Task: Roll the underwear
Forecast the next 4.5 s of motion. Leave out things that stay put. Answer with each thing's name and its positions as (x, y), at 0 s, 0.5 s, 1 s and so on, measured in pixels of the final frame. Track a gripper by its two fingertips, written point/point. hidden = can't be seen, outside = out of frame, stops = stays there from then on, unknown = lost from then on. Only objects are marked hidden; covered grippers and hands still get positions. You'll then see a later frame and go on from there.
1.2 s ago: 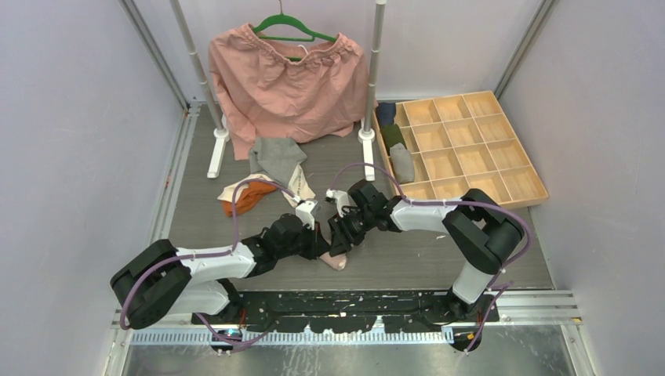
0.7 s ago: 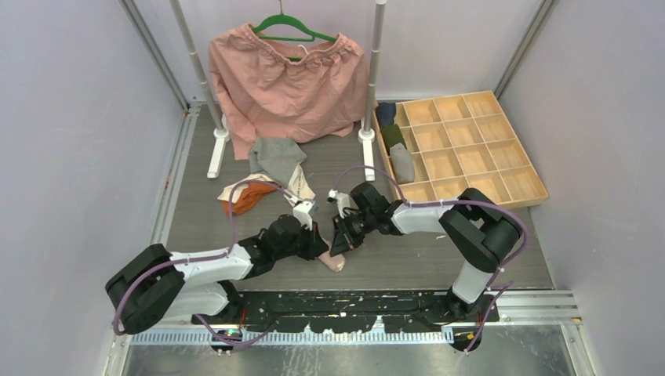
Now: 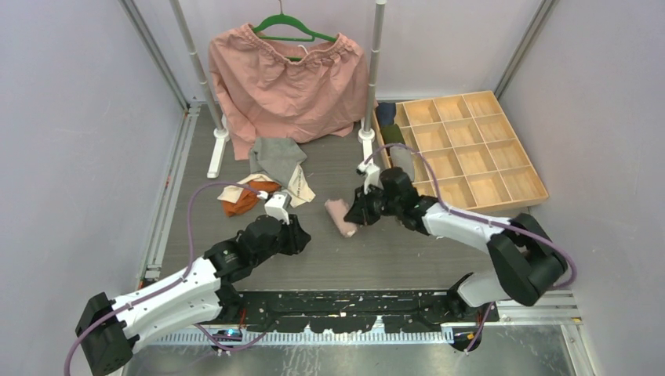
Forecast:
rolled pink underwear: (341, 217) (396, 180) (406, 184) (407, 195) stops
robot's left gripper: (302, 235)/(310, 236) (298, 244)/(307, 245) (300, 245)/(308, 246) (301, 246)/(308, 247) (302, 247)/(309, 248) (302, 247)/(309, 248) (300, 245)/(309, 247) (271, 221)/(292, 221) (233, 226)/(264, 222) (228, 229)/(262, 225)
robot's right gripper: (346, 217)/(347, 216) (401, 176)/(403, 175) (412, 193)/(414, 193) (411, 196)/(413, 196) (411, 198)/(413, 197) (410, 201)/(419, 199) (413, 181)/(428, 180) (421, 182)/(447, 193) (446, 187)/(475, 202) (456, 192)/(486, 209)

